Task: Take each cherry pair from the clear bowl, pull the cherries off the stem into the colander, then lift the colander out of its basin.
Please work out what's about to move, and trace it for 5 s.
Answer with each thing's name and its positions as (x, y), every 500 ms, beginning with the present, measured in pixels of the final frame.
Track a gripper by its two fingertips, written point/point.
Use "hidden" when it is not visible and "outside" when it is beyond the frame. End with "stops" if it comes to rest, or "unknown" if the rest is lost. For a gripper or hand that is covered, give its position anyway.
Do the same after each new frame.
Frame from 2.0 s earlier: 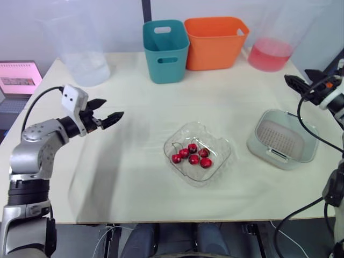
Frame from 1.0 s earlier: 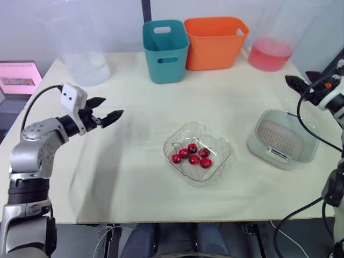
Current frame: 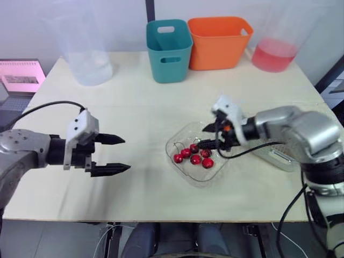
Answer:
red cherry: (178, 159) (178, 159) (176, 158) (180, 151) (182, 126) (179, 113) (174, 112) (173, 107) (171, 103) (171, 105) (170, 98)
red cherry: (185, 153) (185, 153) (184, 154) (189, 148) (194, 123) (192, 110) (187, 109) (186, 105) (186, 102) (187, 103) (192, 118)
red cherry: (206, 153) (206, 153) hidden (213, 152) stops
green forked cherry stem: (178, 146) (178, 146) (178, 146) (183, 140) (188, 113) (187, 99) (183, 97) (182, 92) (181, 88) (181, 88) (179, 83)
left gripper: (125, 141)/(131, 167) (129, 145)/(135, 171) (131, 141)/(138, 167) (129, 134)/(137, 157) (145, 97)/(155, 116) (167, 82)/(174, 94) (185, 89)/(188, 91) (184, 84)/(187, 86) (183, 79)/(186, 81) (183, 79)/(186, 82) (181, 72)/(184, 74)
right gripper: (197, 145)/(202, 130) (184, 157)/(188, 141) (183, 159)/(184, 149) (189, 152)/(190, 144) (191, 128)/(194, 118) (187, 115)/(192, 103) (182, 113)/(188, 102) (175, 112)/(185, 99) (169, 110)/(182, 96) (175, 106)/(182, 99) (181, 120)/(186, 115)

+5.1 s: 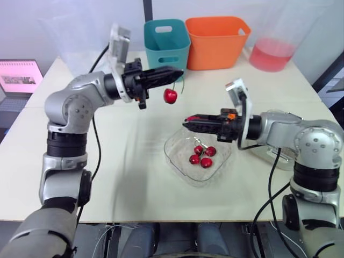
red cherry: (170, 96) (167, 106) (165, 107) (168, 106) (174, 106) (177, 108) (179, 113) (182, 117) (179, 133) (240, 105) (280, 117)
red cherry: (193, 121) (291, 114) (275, 135) (269, 139) hidden hidden hidden hidden (267, 139) stops
green forked cherry stem: (179, 82) (175, 94) (173, 95) (177, 93) (182, 92) (185, 94) (185, 97) (187, 101) (185, 91) (179, 98) (179, 105)
left gripper: (181, 70)/(184, 72) (177, 84)/(180, 86) (176, 86)/(178, 88) (179, 84)/(182, 86) (185, 84)/(188, 86) (187, 85)/(189, 87) (188, 88)/(190, 90) (190, 92)/(192, 94) (188, 78)/(190, 80) (183, 86)/(185, 88) (184, 95)/(186, 97)
right gripper: (182, 124)/(187, 118) (277, 113)/(284, 110) (275, 120)/(292, 112) (214, 106)/(226, 95) (165, 114)/(175, 104) (158, 114)/(167, 106) (163, 116)/(168, 110) (167, 120)/(171, 116) (166, 137)/(170, 132) (225, 106)/(230, 102) (264, 119)/(273, 113)

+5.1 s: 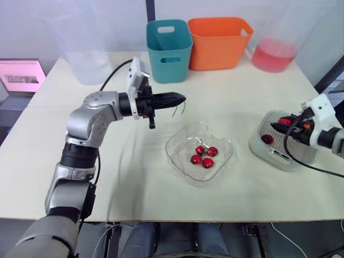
red cherry: (285, 123) (274, 131) hidden hidden hidden hidden hidden hidden hidden hidden hidden
red cherry: (196, 160) (195, 160) (195, 160) (196, 160) (195, 160) (195, 160) (195, 160) (195, 158) (192, 154) (185, 148) (181, 147)
red cherry: (208, 163) (206, 163) (207, 163) (208, 163) (206, 163) (206, 163) (207, 162) (207, 161) (204, 159) (195, 155) (191, 154)
green forked cherry stem: (180, 106) (181, 99) (150, 109) (117, 132) (117, 134) hidden hidden hidden hidden hidden hidden
green forked cherry stem: (204, 154) (202, 153) (202, 153) hidden (202, 153) (202, 153) hidden hidden hidden (192, 145) (191, 146)
left gripper: (184, 97)/(186, 98) (185, 89)/(188, 91) (152, 101)/(154, 103) (118, 130)/(120, 132) (120, 98)/(130, 114) (152, 135)/(154, 156) (155, 144)/(157, 166) (157, 140)/(160, 162) (159, 136)/(163, 157) (158, 135)/(163, 156) (155, 135)/(159, 156)
right gripper: (270, 124)/(279, 118) (252, 101)/(267, 90) (203, 123)/(213, 106) (174, 148)/(181, 127) (213, 141)/(221, 123) (197, 156)/(202, 137) (190, 163)/(192, 144) (195, 163)/(193, 148) (199, 160)/(195, 148) (195, 153)/(192, 139) (191, 156)/(190, 142)

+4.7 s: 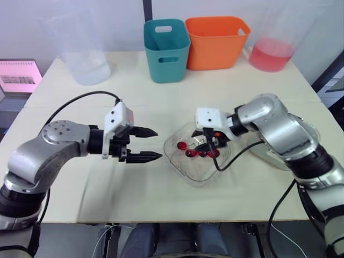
red cherry: (182, 146) (181, 148) (181, 147) (181, 147) (182, 147) (181, 148) (179, 137) (176, 110) (174, 100) (174, 99) (168, 92)
red cherry: (191, 153) (191, 155) (191, 154) (191, 154) (192, 154) (192, 154) (191, 141) (189, 114) (188, 102) (187, 104) (183, 95)
green forked cherry stem: (192, 145) (191, 146) (191, 146) hidden hidden hidden (190, 121) (188, 100) (188, 89) (188, 88) (182, 82)
left gripper: (158, 134)/(162, 155) (154, 135)/(157, 156) (153, 137)/(157, 157) (154, 135)/(159, 155) (156, 131)/(161, 152) (158, 129)/(163, 150) (154, 116)/(160, 135) (165, 78)/(174, 96) (183, 68)/(193, 82) (191, 80)/(195, 84) (186, 73)/(189, 75)
right gripper: (194, 149)/(191, 136) (190, 161)/(189, 146) (192, 167)/(191, 147) (190, 167)/(190, 146) (188, 167)/(187, 145) (187, 164)/(186, 146) (188, 145)/(190, 136) (188, 119)/(187, 108) (187, 109)/(185, 97) (186, 110)/(185, 98) (189, 118)/(197, 88)

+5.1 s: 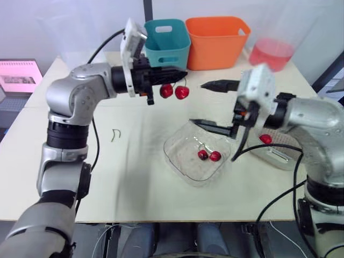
red cherry: (166, 91) (170, 92) (173, 97) (172, 97) (173, 92) (174, 92) (172, 94) (174, 99) stops
red cherry: (182, 92) (188, 94) (191, 98) (190, 100) (189, 91) (191, 93) (192, 92) (194, 103) (221, 111) (265, 115) hidden
green forked cherry stem: (180, 80) (185, 80) (189, 84) (188, 85) (188, 79) (189, 80) (189, 80) (189, 88) (188, 92) stops
left gripper: (185, 71)/(188, 73) (190, 69)/(193, 71) (193, 74)/(196, 76) (191, 75)/(194, 77) (193, 68)/(195, 70) (193, 68)/(196, 70) (193, 70)/(195, 72) (194, 76)/(196, 79) (194, 80)/(196, 82) stops
right gripper: (189, 120)/(200, 86) (182, 104)/(192, 94) (174, 101)/(183, 93) (178, 103)/(184, 99) (178, 102)/(183, 99) (177, 97)/(188, 91) (181, 93)/(185, 90) (182, 105)/(187, 101) (209, 112)/(215, 108) (253, 116)/(260, 112) (246, 115)/(253, 109)

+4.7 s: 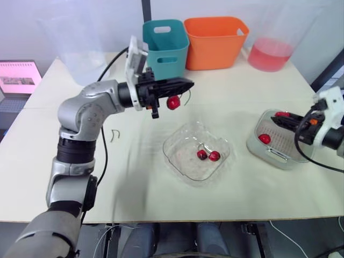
red cherry: (173, 103) (173, 100) (173, 97) (175, 97) (176, 96) (180, 101) (183, 107) (206, 110) (234, 111) (255, 115) (264, 121)
red cherry: (282, 117) hidden hidden hidden hidden hidden hidden hidden hidden (285, 139) (282, 137)
green forked cherry stem: (186, 94) (185, 91) (185, 88) (187, 88) (188, 88) (189, 90) (191, 94) (187, 92) (182, 90) (175, 89) (163, 90)
left gripper: (192, 82)/(194, 84) (191, 77)/(193, 80) (191, 73)/(193, 75) (193, 74)/(195, 76) (194, 74)/(197, 76) (194, 77)/(196, 79) (194, 81)/(196, 83) (189, 78)/(192, 80) (184, 74)/(186, 76) (175, 73)/(177, 75) (162, 77)/(164, 79)
right gripper: (270, 118)/(277, 113) (229, 113)/(237, 106) (189, 108)/(197, 98) (177, 102)/(184, 96) (165, 97)/(170, 93) (166, 101)/(171, 97) (170, 108)/(174, 104) (193, 110)/(198, 107) (222, 112)/(227, 108) (238, 111)/(246, 105) (236, 105)/(248, 95)

